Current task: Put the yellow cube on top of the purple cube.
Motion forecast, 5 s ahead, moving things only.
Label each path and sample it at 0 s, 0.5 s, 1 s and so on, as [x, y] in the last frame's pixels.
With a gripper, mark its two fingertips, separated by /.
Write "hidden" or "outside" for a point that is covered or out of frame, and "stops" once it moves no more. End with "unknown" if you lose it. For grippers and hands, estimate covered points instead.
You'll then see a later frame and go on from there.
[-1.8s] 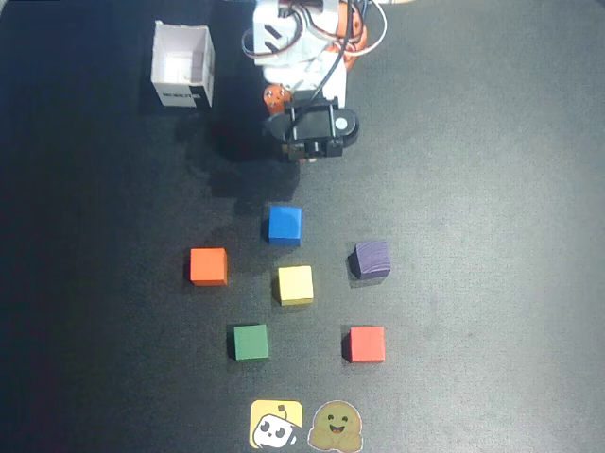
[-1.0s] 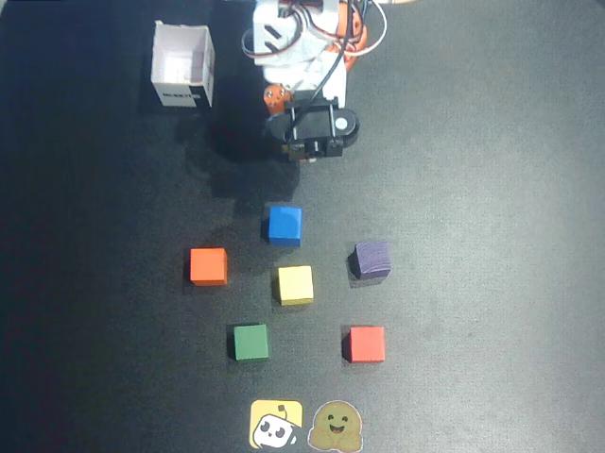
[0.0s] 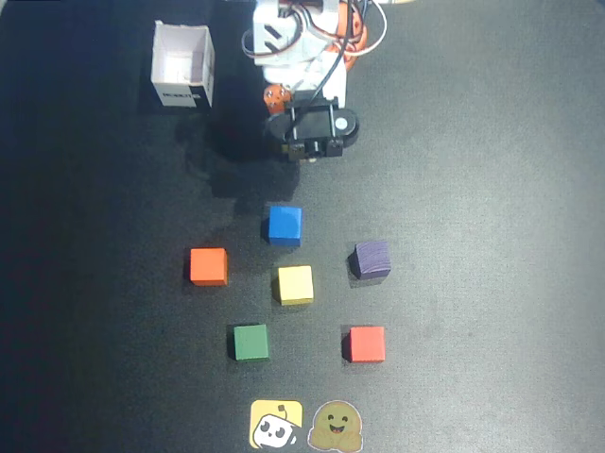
gripper: [306, 158]/[306, 158] [306, 158]/[306, 158] [306, 158]/[306, 158] [306, 159]/[306, 159] [316, 165]/[303, 166] [318, 199]/[300, 200] [311, 266]/[292, 265] [310, 282]/[281, 282] [315, 285]/[281, 284] [321, 288]/[288, 288] [320, 283]/[298, 283]

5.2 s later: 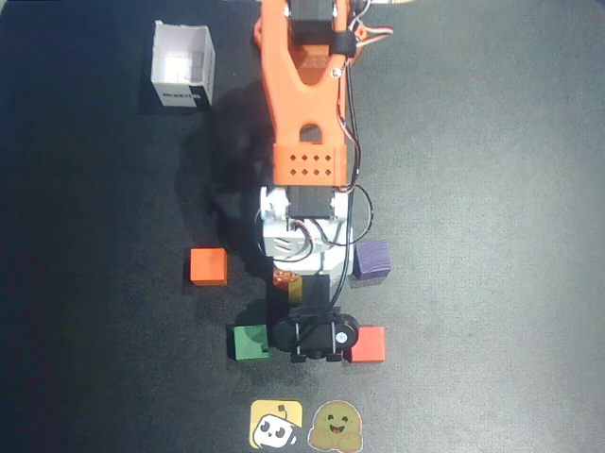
yellow cube: [304, 285] [305, 273] [353, 250] [369, 250] [373, 253] [374, 253] [373, 251] [372, 249] stops
gripper: [320, 283]/[300, 283] [321, 274]/[300, 273] [369, 246]/[348, 249] [384, 246]/[364, 251] [385, 247]/[365, 252] [385, 250]/[365, 255] [385, 247]/[363, 252] [384, 245]/[361, 250] [390, 243]/[356, 249] [393, 234]/[357, 241] [354, 209]/[350, 209]

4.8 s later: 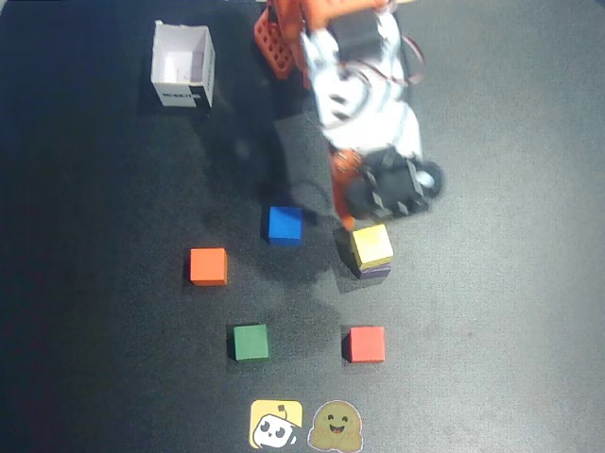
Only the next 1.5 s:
gripper: [390, 218]/[361, 224] [316, 191]/[315, 191] [310, 176]/[310, 176] [311, 157]/[311, 157]

